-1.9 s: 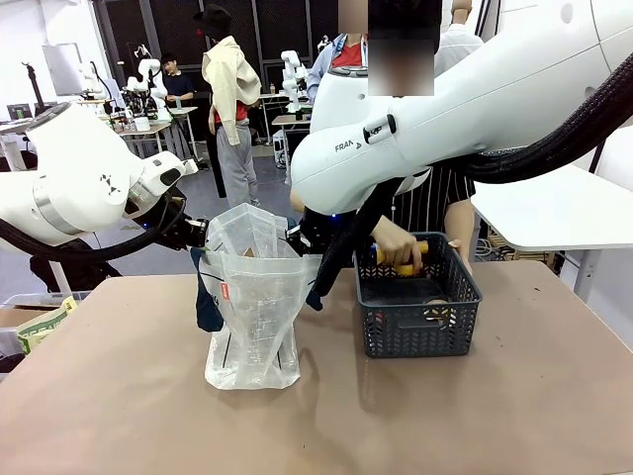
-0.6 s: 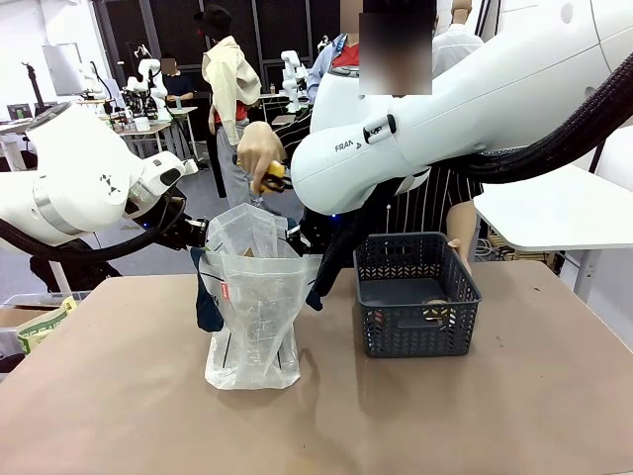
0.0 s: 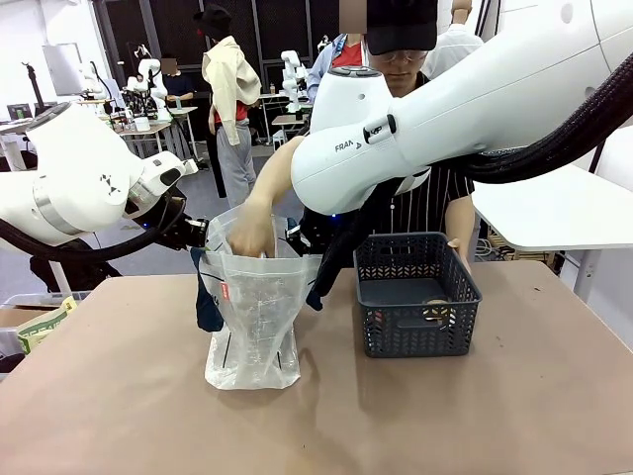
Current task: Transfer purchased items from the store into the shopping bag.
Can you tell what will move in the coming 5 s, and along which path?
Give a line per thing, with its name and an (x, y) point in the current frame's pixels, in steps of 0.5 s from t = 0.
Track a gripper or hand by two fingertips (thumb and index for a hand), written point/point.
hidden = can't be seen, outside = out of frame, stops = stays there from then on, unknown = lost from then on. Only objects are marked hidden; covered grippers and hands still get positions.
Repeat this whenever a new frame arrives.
yellow-handled tool: (254, 277) (256, 309) (259, 340) (259, 346) stops
red and gray screwdriver: (384, 321) (384, 321) (384, 321) (384, 321) (384, 321) (400, 304) hidden (277, 187) (262, 290) (252, 360) (252, 361)
hand on the left: (265, 265)/(247, 277) (333, 254)/(313, 279) (400, 244)/(379, 282) (409, 271)/(390, 298) (403, 307)/(388, 319) (413, 301)/(399, 311) (352, 232)/(342, 243) (292, 183)/(282, 201) (268, 223)/(247, 238) (297, 224)/(278, 237) (389, 257)/(376, 269)

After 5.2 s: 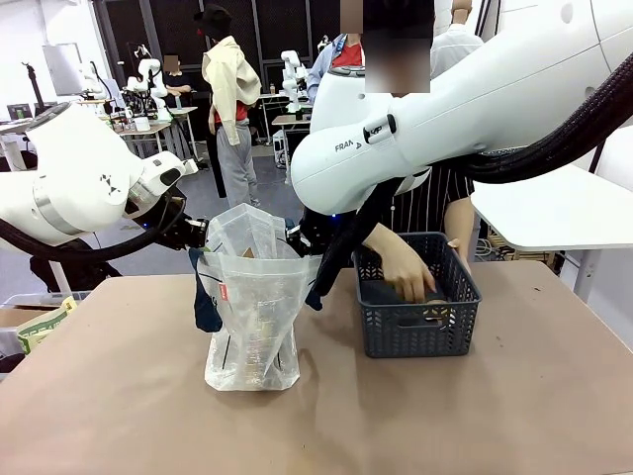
dark gray plastic basket: (416, 295) (416, 295) (416, 295) (416, 295) (416, 295) (416, 295) (416, 295) (416, 295) (414, 282) (408, 251) (434, 220)
beige tape roll: (436, 313) (435, 314) (427, 315) (387, 265) (286, 192) hidden hidden hidden hidden hidden hidden
slim red and black tool: hidden hidden hidden (418, 263) hidden (247, 251) hidden hidden hidden hidden hidden
hand on the left: (434, 291)/(421, 303) (441, 306)/(430, 319) (438, 313)/(425, 324) (421, 266)/(415, 279) (315, 197)/(306, 208) (266, 227)/(252, 235) (276, 215)/(267, 225) (322, 215)/(319, 233) (355, 254)/(354, 278) (352, 226)/(353, 250) (386, 201)/(393, 221)
hand on the right: (449, 243)/(469, 274) (449, 243)/(469, 274) (449, 243)/(469, 274) (449, 243)/(469, 274) (449, 243)/(469, 274) (449, 243)/(469, 274) (449, 243)/(469, 274) (449, 242)/(466, 272) (438, 227)/(454, 252) (413, 192)/(435, 210) outside
robot's left gripper: (207, 256)/(206, 256) (207, 256)/(206, 256) (207, 256)/(206, 256) (207, 256)/(206, 256) (207, 256)/(206, 256) (207, 256)/(206, 256) (207, 256)/(206, 256) (207, 256)/(206, 256) (223, 260)/(213, 262) (246, 242)/(229, 248) (254, 249)/(241, 256)
robot's right gripper: (315, 272)/(314, 272) (315, 272)/(314, 272) (315, 272)/(314, 272) (315, 272)/(314, 272) (315, 272)/(314, 272) (315, 272)/(314, 272) (315, 272)/(314, 272) (315, 272)/(314, 272) (293, 261)/(292, 261) (280, 259)/(279, 259) (266, 260)/(265, 260)

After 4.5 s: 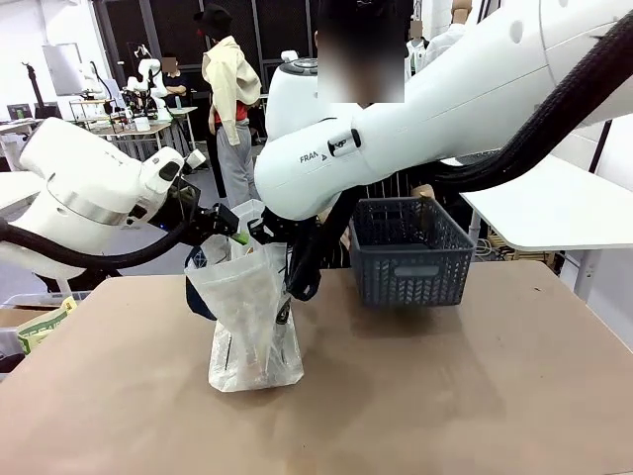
dark gray plastic basket: (408, 251) (434, 220) (460, 188) (504, 183) (534, 181) (552, 181) (560, 186) (564, 190) stops
hand on the left: (352, 226)/(353, 250) (386, 201)/(393, 221) (420, 176)/(433, 191) (482, 174)/(490, 184) (504, 166)/(531, 175) (524, 160)/(555, 171) (530, 171)/(561, 183) (534, 181)/(560, 194) (539, 187)/(554, 200) stops
hand on the right: (413, 192)/(435, 210) outside outside outside (479, 158)/(494, 168) (497, 154)/(511, 164) (507, 159)/(518, 172) (511, 163)/(521, 178) stops
robot's left gripper: (246, 242)/(229, 248) (254, 249)/(241, 256) (250, 239)/(241, 248) (248, 236)/(242, 247) (248, 237)/(242, 247) (250, 237)/(243, 247) (255, 245)/(253, 248) stops
robot's right gripper: (280, 259)/(279, 259) (266, 260)/(265, 260) (257, 265)/(257, 265) (247, 267)/(246, 268) (243, 271)/(242, 271) (232, 275)/(231, 275) (232, 275)/(231, 275) (232, 274)/(232, 274) (233, 273)/(232, 273) (244, 259)/(230, 263) (273, 231)/(235, 240)

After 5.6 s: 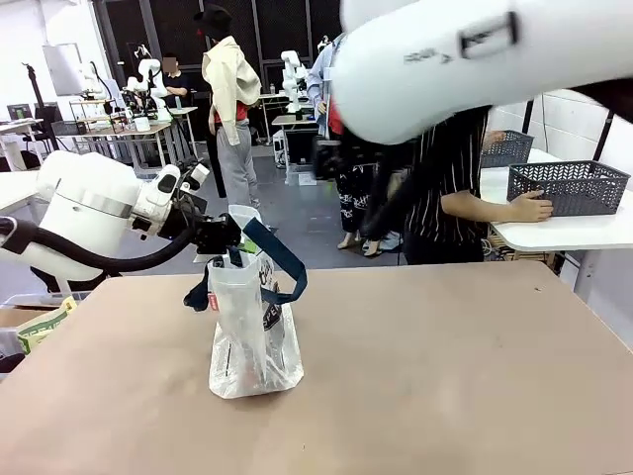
translucent shopping bag with blue handles: (252, 310) (252, 310) (252, 310) (252, 310) (250, 310) (243, 309) (232, 305) (221, 301) (156, 284) (79, 269) (41, 295)
hand on the right: (497, 133)/(505, 137) outside outside (494, 142)/(497, 158) (498, 150)/(497, 165) (498, 162)/(497, 175) (495, 172)/(497, 183) (491, 181)/(497, 192) stops
robot's left gripper: (254, 251)/(254, 251) (255, 254)/(255, 254) (254, 256)/(254, 256) (253, 257)/(252, 257) (234, 266)/(234, 266) (244, 260)/(244, 260) (243, 260)/(242, 260) (233, 244)/(232, 244) (179, 213)/(178, 213) (87, 201)/(86, 202) (33, 214)/(32, 215)
robot's right gripper: (385, 187)/(332, 192) (488, 204)/(432, 202) (546, 235)/(489, 227) (597, 264)/(538, 249) stops

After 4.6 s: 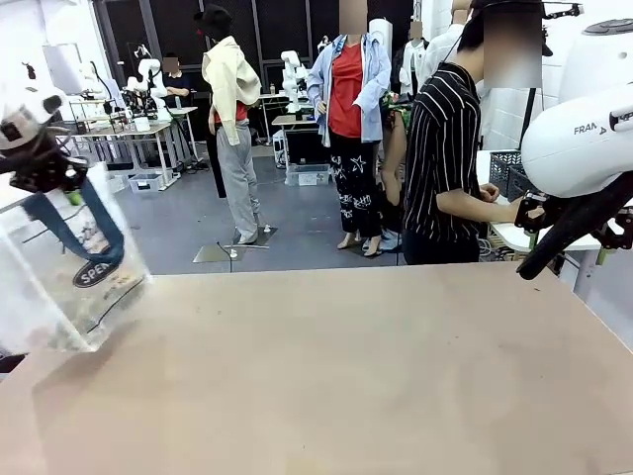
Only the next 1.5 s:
translucent shopping bag with blue handles: (65, 266) (35, 302) (35, 311) (35, 313)
robot's left gripper: (73, 202)/(72, 203) (27, 217)/(26, 217) (28, 209)/(6, 213) (119, 176)/(79, 184)

